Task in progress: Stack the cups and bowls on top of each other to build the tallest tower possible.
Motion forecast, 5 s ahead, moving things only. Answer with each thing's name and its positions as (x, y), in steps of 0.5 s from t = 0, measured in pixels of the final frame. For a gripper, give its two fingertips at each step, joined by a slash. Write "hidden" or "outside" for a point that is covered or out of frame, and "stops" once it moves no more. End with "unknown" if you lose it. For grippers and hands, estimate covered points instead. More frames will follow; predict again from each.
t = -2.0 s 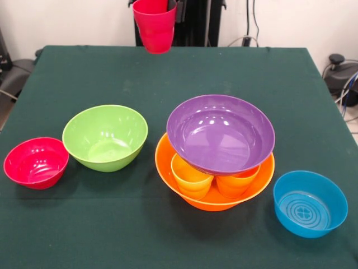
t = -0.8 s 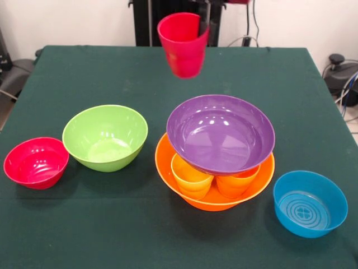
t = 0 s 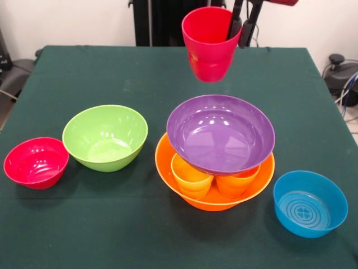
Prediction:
pink plastic cup: (211, 43) (215, 55) (214, 102) (210, 127) (209, 130) (209, 128) (209, 120) (211, 112) (213, 108) (214, 107) (213, 110)
robot gripper: (230, 41)/(243, 48) (235, 52)/(249, 60) (233, 101)/(247, 107) (227, 127)/(240, 133) (226, 131)/(239, 137) (226, 128)/(238, 135) (227, 120)/(239, 127) (228, 111)/(240, 118) (230, 107)/(242, 114) (230, 107)/(242, 113) (229, 110)/(242, 116)

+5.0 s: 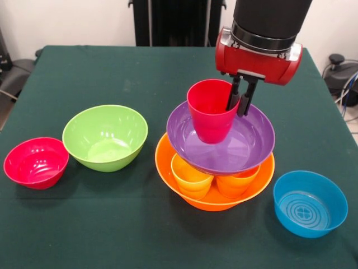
pink plastic cup: (213, 110) (219, 112) (231, 110) (230, 118) (223, 118) (221, 117) (220, 118) (220, 122) (219, 125) stops
robot gripper: (229, 110)/(242, 116) (236, 111)/(248, 117) (248, 110)/(260, 116) (247, 117)/(260, 122) (239, 117)/(251, 123) (237, 116)/(250, 122) (237, 117)/(249, 123) (236, 120)/(249, 126) (235, 123)/(248, 130) (235, 124)/(247, 129) (232, 122)/(244, 128)

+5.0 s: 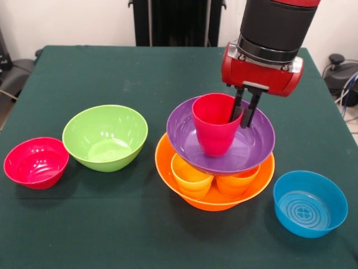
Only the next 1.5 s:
pink plastic cup: (216, 124) (223, 134) stops
robot gripper: (232, 122)/(244, 128) (220, 123)/(256, 132) stops

